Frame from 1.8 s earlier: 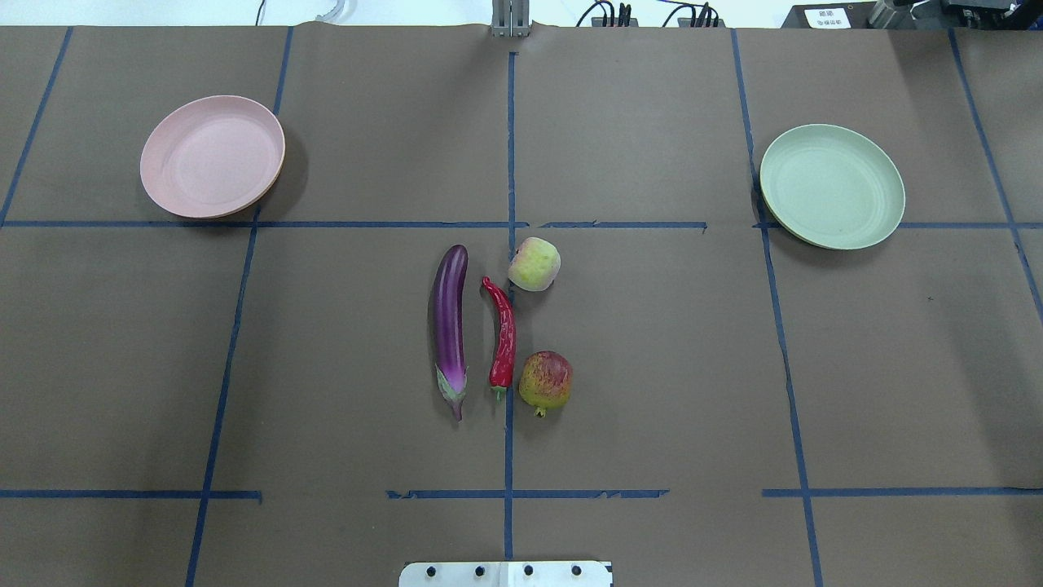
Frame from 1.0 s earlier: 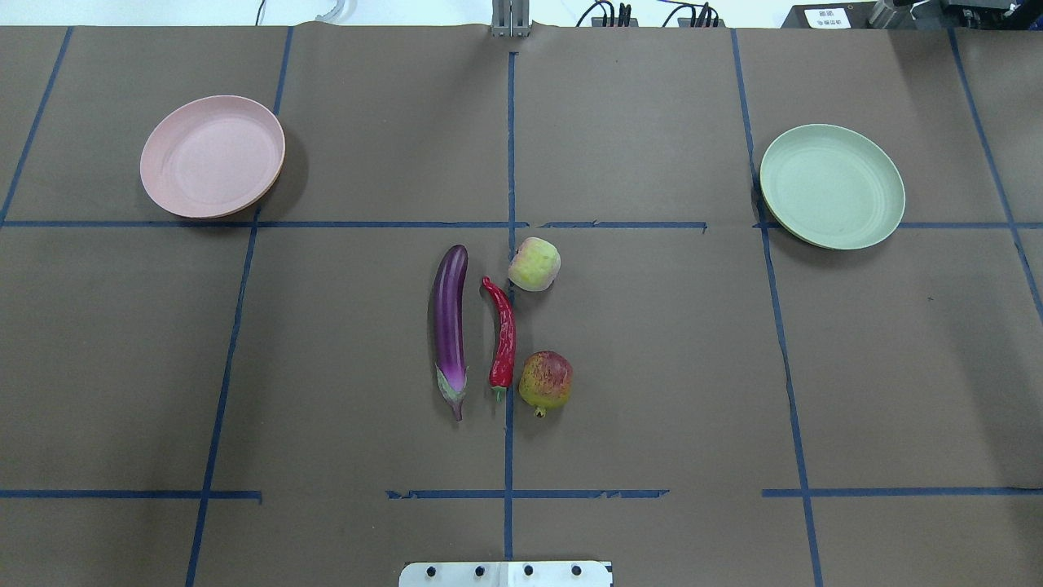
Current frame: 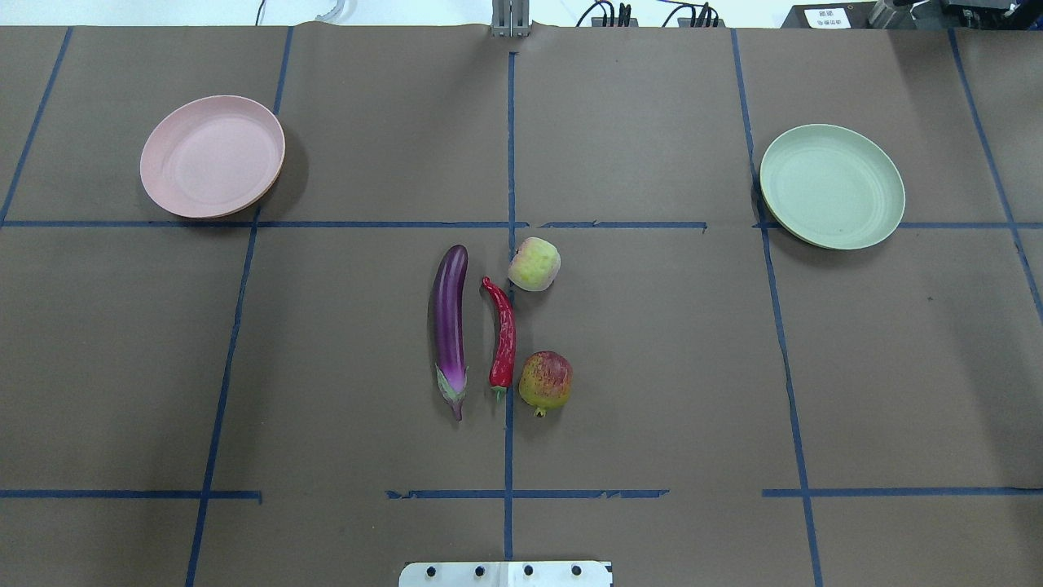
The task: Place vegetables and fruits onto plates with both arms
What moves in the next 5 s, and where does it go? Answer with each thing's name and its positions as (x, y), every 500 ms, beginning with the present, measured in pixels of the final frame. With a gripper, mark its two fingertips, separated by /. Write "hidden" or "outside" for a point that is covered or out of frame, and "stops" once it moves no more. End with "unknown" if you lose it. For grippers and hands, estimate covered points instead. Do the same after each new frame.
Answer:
red-green pomegranate: (546, 382) (546, 382) (546, 382) (546, 382) (546, 382) (546, 382) (546, 382) (546, 382) (581, 353) (701, 268) (817, 190)
robot's right gripper: outside outside (939, 251)/(995, 253) (822, 260)/(881, 271) (648, 305)/(710, 325) (544, 343)/(610, 363) (518, 355)/(581, 374) (523, 381)/(584, 397) (542, 359)/(590, 374) (673, 266)/(727, 276) (787, 194)/(842, 195)

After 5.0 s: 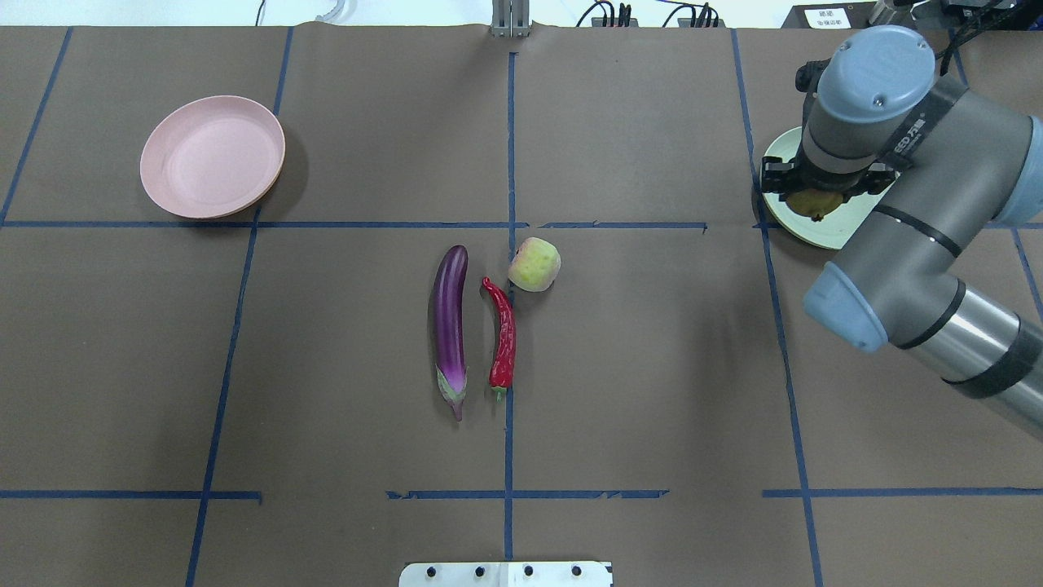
purple eggplant: (450, 328) (450, 328) (450, 328) (450, 328) (450, 328) (435, 294) (373, 242) (286, 183) (226, 147) (209, 154) (190, 162)
red-green pomegranate: (813, 192) (859, 163) (850, 172) (869, 181) (881, 185) hidden hidden hidden (883, 187) stops
pale green peach: (535, 264) (535, 264) (535, 264) (535, 264) (535, 264) (535, 264) (535, 264) (535, 264) (535, 264) (544, 253) (610, 219)
robot's left gripper: outside (133, 273)/(188, 276) (348, 305)/(410, 308) (393, 325)/(453, 326) (425, 337)/(470, 338) (437, 328)/(457, 328) (351, 227)/(368, 225) (242, 167)/(259, 162) (220, 162)/(238, 157) (205, 169)/(224, 166) (166, 154)/(223, 146)
robot's right gripper: (780, 198)/(835, 199) (834, 167)/(886, 164) (836, 172)/(886, 169) (803, 166)/(866, 165) (788, 165)/(852, 167) (731, 192)/(793, 200) (598, 230)/(658, 252) (513, 246)/(567, 278) (503, 257)/(552, 289) (511, 258)/(546, 281) (585, 212)/(622, 234)

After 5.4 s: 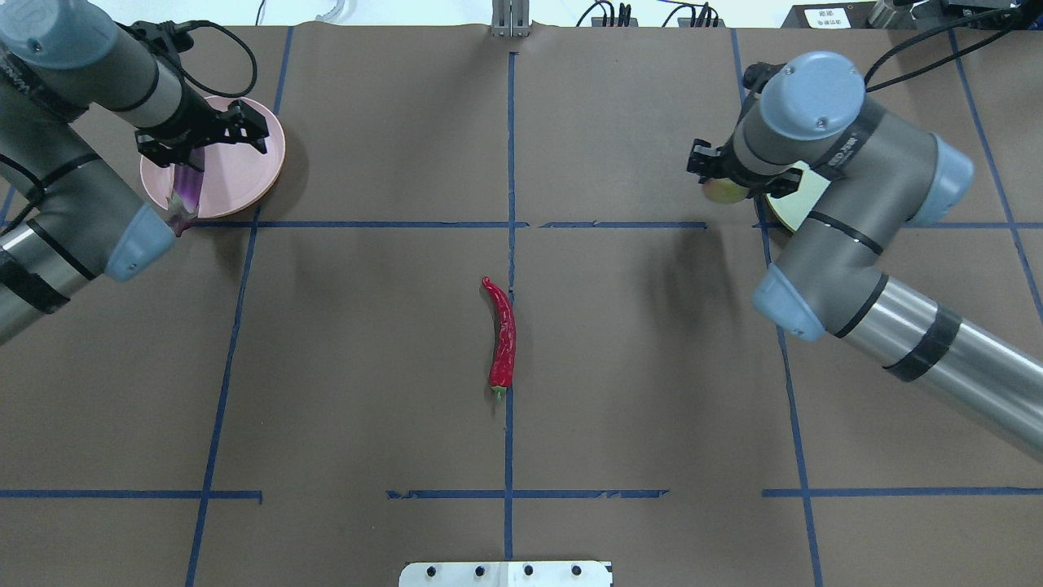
red chili pepper: (502, 338) (502, 338) (502, 338) (502, 338) (502, 338) (455, 252) (325, 158) (243, 133) (243, 150) stops
pale green peach: (727, 178) (804, 167) (838, 165) (835, 187) (832, 208) stops
robot's left gripper: (206, 168)/(264, 152) (342, 256)/(399, 242) (430, 308)/(491, 303) (470, 340)/(527, 349) (491, 348)/(527, 355) (474, 270)/(488, 271) (308, 152)/(322, 149) (214, 134)/(239, 132) (169, 149)/(230, 141) (8, 207)/(73, 215) outside
robot's right gripper: (699, 181)/(741, 194) (793, 170)/(837, 175) (798, 165)/(859, 170) (790, 161)/(851, 168) (790, 160)/(851, 167) (782, 170)/(843, 179) (784, 198)/(846, 210) (795, 222)/(858, 236) (844, 245)/(909, 260) (997, 282)/outside outside

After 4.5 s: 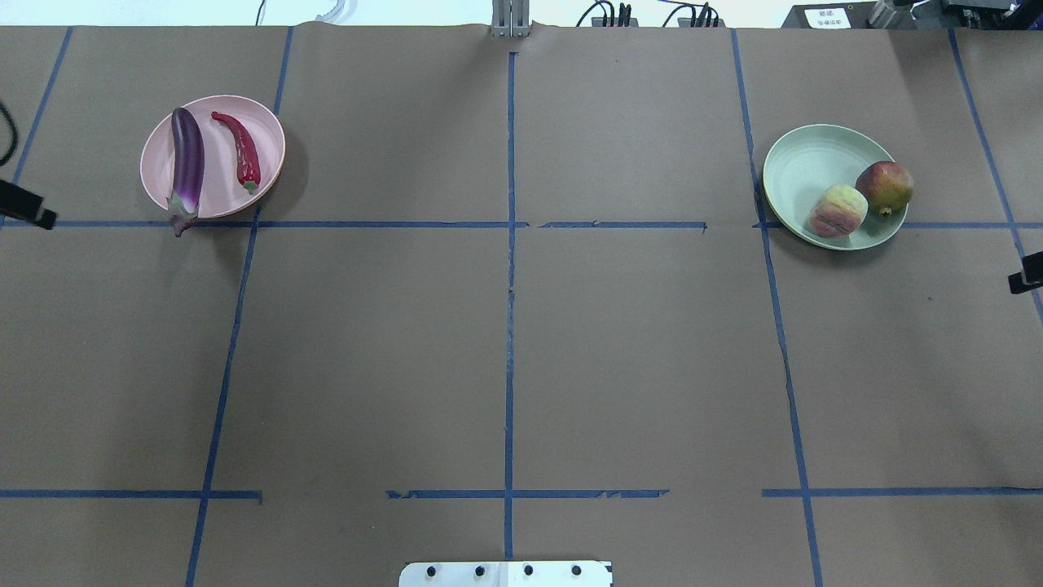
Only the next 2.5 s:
robot's left gripper: outside/(57, 220) outside outside outside outside outside
robot's right gripper: (1006, 284)/outside outside outside outside outside outside

